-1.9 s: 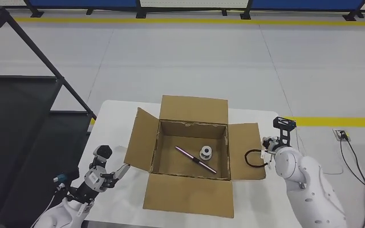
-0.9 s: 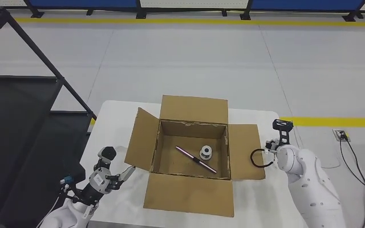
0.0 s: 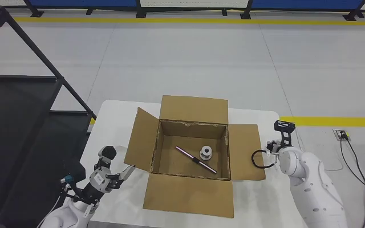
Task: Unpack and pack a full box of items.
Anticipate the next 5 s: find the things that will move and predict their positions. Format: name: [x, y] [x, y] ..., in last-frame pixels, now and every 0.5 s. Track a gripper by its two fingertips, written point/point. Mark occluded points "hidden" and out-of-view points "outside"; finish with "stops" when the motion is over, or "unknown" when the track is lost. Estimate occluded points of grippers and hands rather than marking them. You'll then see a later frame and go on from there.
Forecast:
cardboard box: [192, 154] [192, 154] [192, 154] [192, 154] [192, 154] [192, 154] [192, 154] [192, 154] [191, 154] [189, 154] [184, 154]
silver metal pulley: [206, 153] [206, 153] [206, 153] [206, 153] [205, 152] [203, 152] [202, 152] [221, 156] [239, 160] [246, 163] [238, 164]
robot's left gripper: [109, 146]/[135, 168] [109, 145]/[135, 167] [106, 145]/[132, 167] [77, 146]/[103, 163] stops
robot's right gripper: [267, 142]/[279, 145] [265, 139]/[285, 143] [253, 126]/[289, 127] [186, 161]/[210, 140] [189, 157]/[213, 141] [195, 155]/[214, 144] [197, 151]/[204, 147] [215, 145]/[224, 141] [252, 157]/[262, 155] [244, 160]/[253, 159] [233, 160]/[242, 158]

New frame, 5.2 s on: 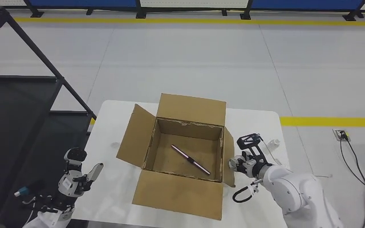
metal rod with black band: [190, 160] [190, 160] [190, 160] [190, 160] [190, 160] [190, 160] [190, 160] [190, 160] [189, 159] [187, 159] [196, 149]
silver metal pulley: [236, 164] [260, 162] [269, 168] [270, 170] [270, 170] hidden [270, 170] stops
robot's left gripper: [76, 148]/[102, 166] [76, 148]/[102, 166] [76, 148]/[102, 166] [76, 148]/[102, 166] [76, 148]/[102, 166] [69, 149]/[94, 165] [53, 154]/[77, 168] stops
robot's right gripper: [232, 160]/[240, 157] [257, 158]/[266, 158] [267, 163]/[276, 164] [266, 165]/[280, 168] [267, 145]/[303, 151] [186, 160]/[211, 138] [174, 166]/[196, 148] [182, 164]/[193, 155] [186, 164]/[192, 159] [185, 158]/[186, 157] [194, 148]/[194, 147]

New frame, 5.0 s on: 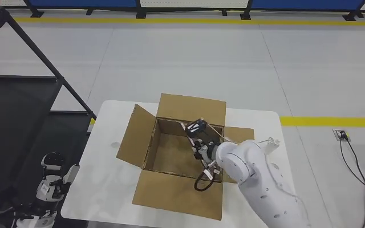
cardboard box: [185, 154] [184, 154] [182, 154] [182, 154] [183, 154] [184, 154] [184, 154] [184, 154] [183, 154] [178, 154] [175, 153]
metal rod with black band: [196, 149] [246, 159] [245, 165] [249, 167] stops
robot's right gripper: [194, 148]/[194, 147] [243, 158]/[244, 158] [242, 165]/[243, 165] [250, 165]/[251, 166] [248, 165]/[249, 165] [244, 165]/[254, 167] [252, 156]/[266, 159] [256, 138]/[274, 149] [234, 135]/[251, 144] [222, 134]/[241, 141] [236, 146]/[261, 147]

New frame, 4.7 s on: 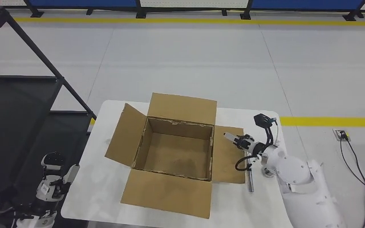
metal rod with black band: [249, 168] [249, 168] [249, 168] [249, 168] [249, 168] [249, 168] [249, 168] [250, 167] [249, 156] [247, 138] [245, 120]
robot's right gripper: [224, 134]/[244, 140] [237, 153]/[265, 152] [236, 153]/[267, 153] [246, 159]/[248, 159] [248, 165]/[251, 165] [247, 166]/[251, 166] [247, 165]/[251, 165] [246, 165]/[251, 165] [250, 161]/[252, 161] [262, 145]/[263, 145] [250, 120]/[252, 120]

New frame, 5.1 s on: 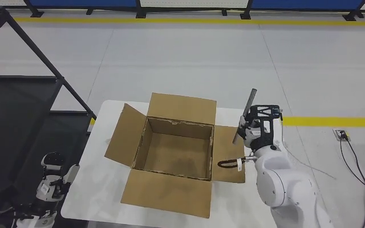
metal rod with black band: [245, 116] [199, 136] [174, 149] [179, 153] [182, 157] stops
silver metal pulley: hidden hidden [270, 170] [270, 170] [270, 170] [270, 170] [270, 170] [270, 170] [271, 170] [270, 164] [261, 142]
robot's left gripper: [54, 153]/[77, 166] [38, 158]/[60, 169] [33, 160]/[55, 171] stops
robot's right gripper: [242, 116]/[244, 116] [183, 126]/[184, 125] [171, 148]/[172, 147] [180, 154]/[181, 152] [174, 156]/[184, 148] [161, 148]/[173, 138] [193, 156]/[222, 137] [256, 156]/[290, 160] [260, 164]/[290, 171] [271, 160]/[278, 162] [254, 136]/[262, 136]

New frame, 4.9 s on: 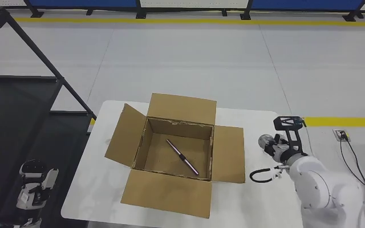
metal rod with black band: [182, 157] [179, 159] [176, 161] stops
silver metal pulley: [266, 142] [241, 142] [216, 141] [191, 141] [200, 144] stops
small white bottle: hidden hidden hidden [271, 146] [271, 146] [271, 146] [271, 146] [271, 146] [246, 132] [199, 136] [179, 144]
robot's right gripper: [263, 139]/[271, 139] [209, 136]/[216, 132] [185, 142]/[185, 142] [184, 139]/[185, 139] [204, 128]/[229, 121] [259, 129]/[296, 137] [260, 139]/[291, 148] [268, 139]/[274, 140] [255, 118]/[262, 118] [189, 136]/[195, 132] [174, 140]/[179, 136]

